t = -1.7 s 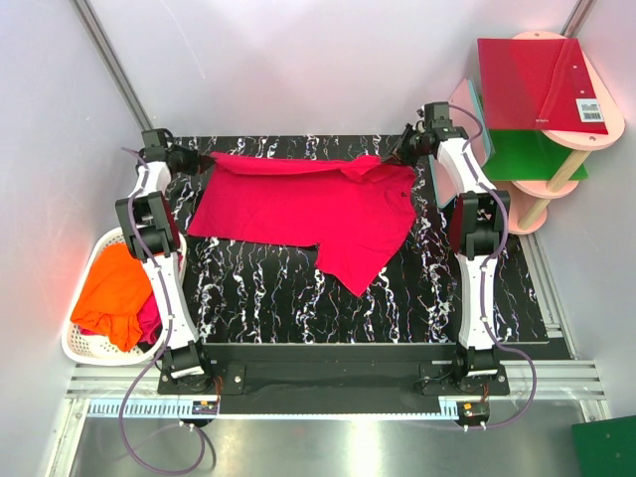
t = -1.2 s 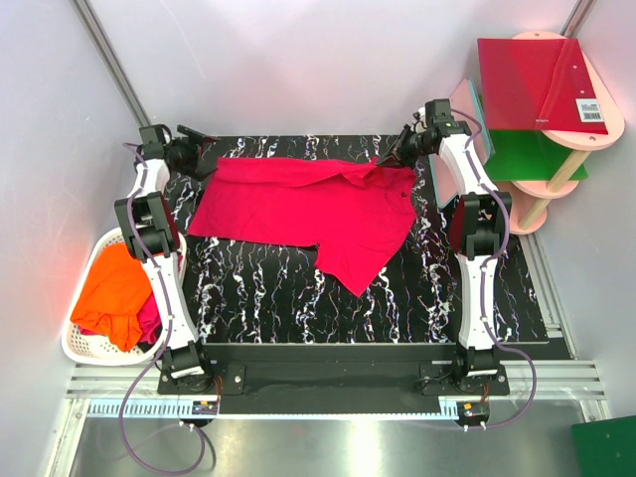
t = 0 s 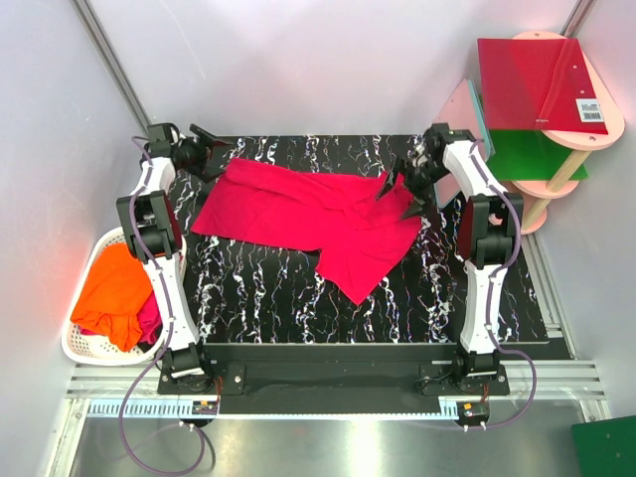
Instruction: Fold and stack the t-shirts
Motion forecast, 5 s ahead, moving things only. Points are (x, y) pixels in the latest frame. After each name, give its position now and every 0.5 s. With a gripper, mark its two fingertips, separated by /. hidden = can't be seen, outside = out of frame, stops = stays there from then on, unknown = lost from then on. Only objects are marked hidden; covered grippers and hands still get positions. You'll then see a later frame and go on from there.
robot's left gripper: (226, 169)/(232, 143) (265, 148)/(265, 148) (251, 170)/(251, 170) (250, 191)/(250, 191) (257, 180)/(257, 180) (228, 206)/(256, 195) (209, 244)/(238, 230) (198, 238)/(224, 221) (202, 238)/(226, 220) (196, 236)/(221, 219) (210, 229)/(210, 229)
robot's right gripper: (376, 199)/(399, 217) (380, 191)/(380, 191) (393, 203)/(393, 203) (393, 189)/(393, 189) (388, 174)/(388, 174) (386, 154)/(396, 157) (375, 220)/(404, 226) (347, 253)/(376, 242) (348, 268)/(369, 256) (359, 266)/(361, 265) (361, 265)/(362, 264)

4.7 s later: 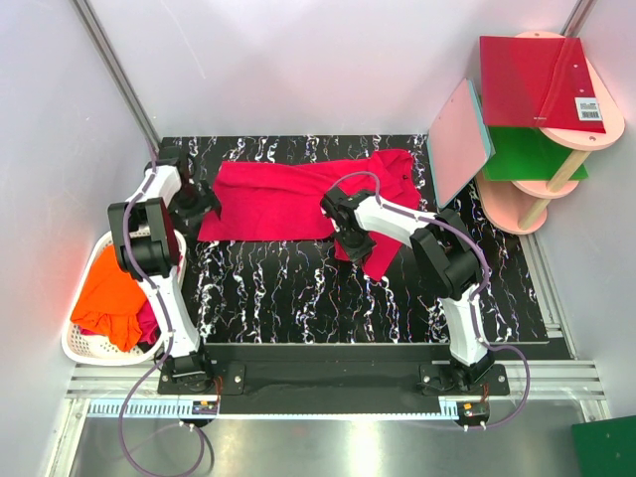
red t-shirt: (321, 205) (321, 205) (320, 204) (318, 204) (320, 203) (320, 191) (319, 187) (321, 186) (323, 186) stops
robot's left gripper: (192, 235)/(219, 220) (211, 231)/(213, 230) (192, 231)/(214, 223) (208, 236)/(210, 235) (213, 228)/(213, 228) (223, 204)/(223, 204) (227, 191)/(228, 190) (218, 185)/(233, 162) (226, 195)/(242, 172) stops
robot's right gripper: (360, 266)/(361, 265) (362, 265)/(363, 264) (364, 255)/(364, 254) (366, 252)/(367, 252) (370, 246)/(370, 246) (388, 191)/(388, 190) (381, 177)/(382, 176) (387, 168)/(388, 167) (383, 166)/(390, 165) (397, 150)/(411, 149) (389, 157)/(411, 157)

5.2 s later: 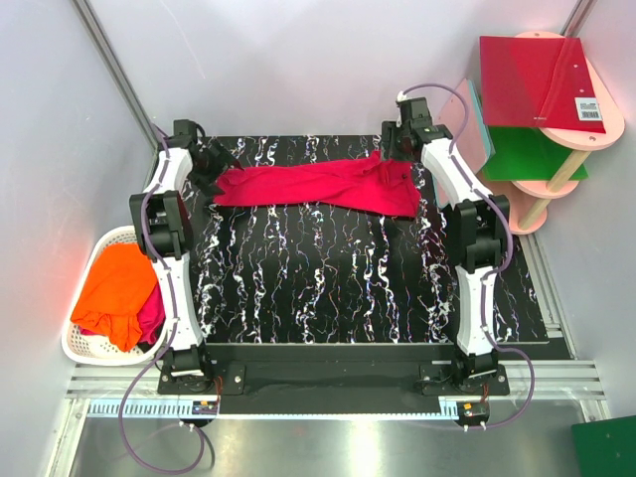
robot's left gripper: (224, 192)/(241, 170) (220, 190)/(237, 168) (219, 183)/(236, 160) (226, 182)/(239, 162) (234, 185)/(238, 177) (239, 181)/(239, 181) (236, 182)/(236, 182) (236, 199)/(236, 199) (233, 204)/(233, 204) (232, 205)/(232, 205) (231, 216)/(231, 216)
robot's right gripper: (381, 158)/(403, 158) (381, 187)/(385, 187) (385, 168)/(387, 168) (379, 158)/(408, 160) (379, 164)/(408, 166) (379, 170)/(408, 172) (378, 171)/(406, 173) (380, 168)/(409, 170) (379, 166)/(403, 170) (387, 169)/(387, 169) (395, 182)/(395, 182)

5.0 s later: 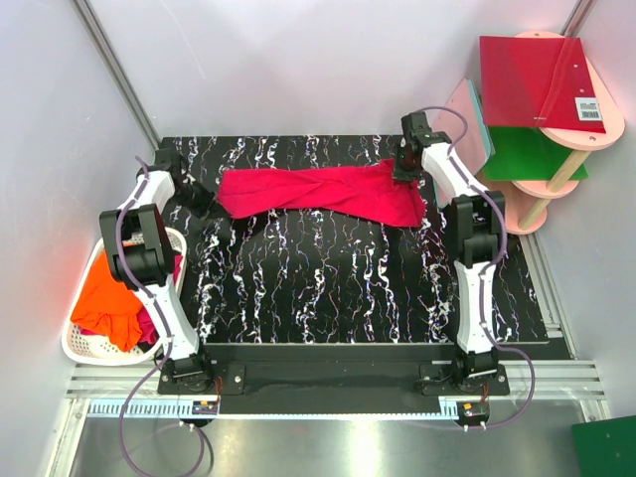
red t-shirt: (326, 192) (324, 193) (323, 194) (323, 194) (321, 196) (320, 199) (324, 204) (327, 207) (327, 205) (328, 202) (331, 200)
robot's left gripper: (231, 216)/(231, 216) (231, 220)/(231, 220) (231, 222)/(231, 222) (230, 222)/(230, 222) (228, 223)/(228, 223) (221, 241)/(221, 241) (215, 229)/(215, 229) (219, 200)/(219, 200) (223, 210)/(233, 183) (237, 211)/(249, 185) (236, 216)/(249, 190)
robot's right gripper: (395, 182)/(395, 182) (384, 186)/(403, 188) (379, 183)/(397, 186) (382, 191)/(387, 191) (390, 190)/(390, 190) (394, 233)/(395, 233) (396, 242)/(397, 242) (393, 236)/(393, 236) (391, 225)/(391, 225) (392, 198)/(392, 198) (399, 196)/(400, 196)

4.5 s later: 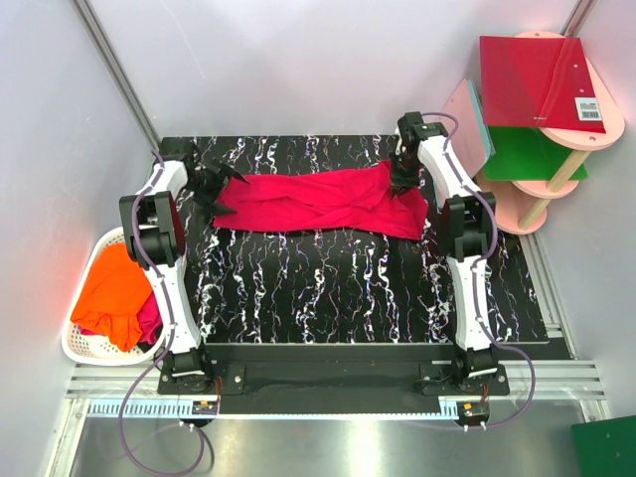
red t-shirt: (328, 202) (331, 200) (331, 200) (331, 200) (331, 200) (331, 200) (330, 201) (326, 211) (322, 221) stops
robot's left gripper: (237, 211)/(249, 185) (236, 217)/(249, 191) (238, 216)/(253, 192) (243, 217)/(260, 193) (243, 219)/(260, 196) (259, 164)/(259, 164) (250, 194)/(250, 194) (245, 208)/(245, 208) (281, 269)/(281, 269) (294, 280)/(294, 280) (306, 224)/(306, 224)
robot's right gripper: (391, 197)/(392, 197) (400, 194)/(401, 195) (388, 181)/(417, 184) (385, 200)/(385, 200) (378, 177)/(378, 177) (382, 198)/(382, 198) (383, 213)/(383, 213) (382, 191)/(382, 191) (366, 177)/(366, 177) (350, 174)/(350, 174) (356, 178)/(356, 178)

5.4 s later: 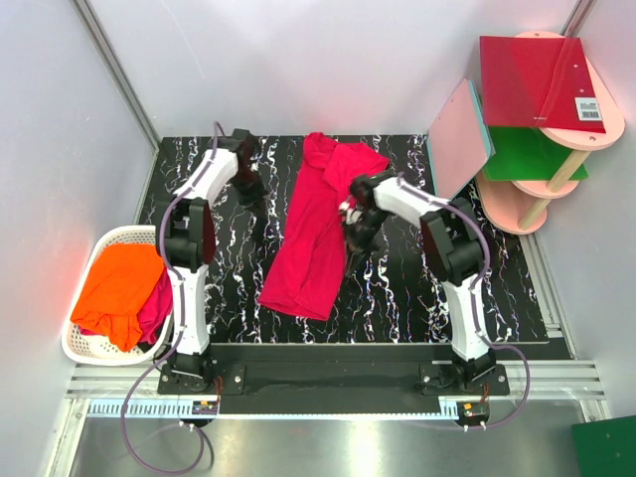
red t-shirt: (321, 225) (321, 225) (321, 225) (318, 225) (323, 234) (332, 246) (339, 243) (339, 243) (340, 239) stops
robot's left gripper: (266, 216)/(266, 216) (262, 217)/(262, 217) (263, 218)/(263, 218) (262, 223)/(262, 223) (263, 224)/(263, 224) (265, 227)/(265, 227) (281, 199)/(281, 199) (290, 180)/(290, 180) (291, 196)/(291, 196) (300, 208)/(314, 197) (333, 269)/(360, 271)
robot's right gripper: (346, 275)/(346, 275) (339, 299)/(339, 299) (345, 297)/(345, 297) (324, 291)/(324, 291) (318, 300)/(318, 300) (358, 320)/(358, 320) (351, 204)/(351, 204) (365, 181)/(365, 181) (364, 168)/(364, 168) (371, 153)/(375, 154) (393, 147)/(421, 156)

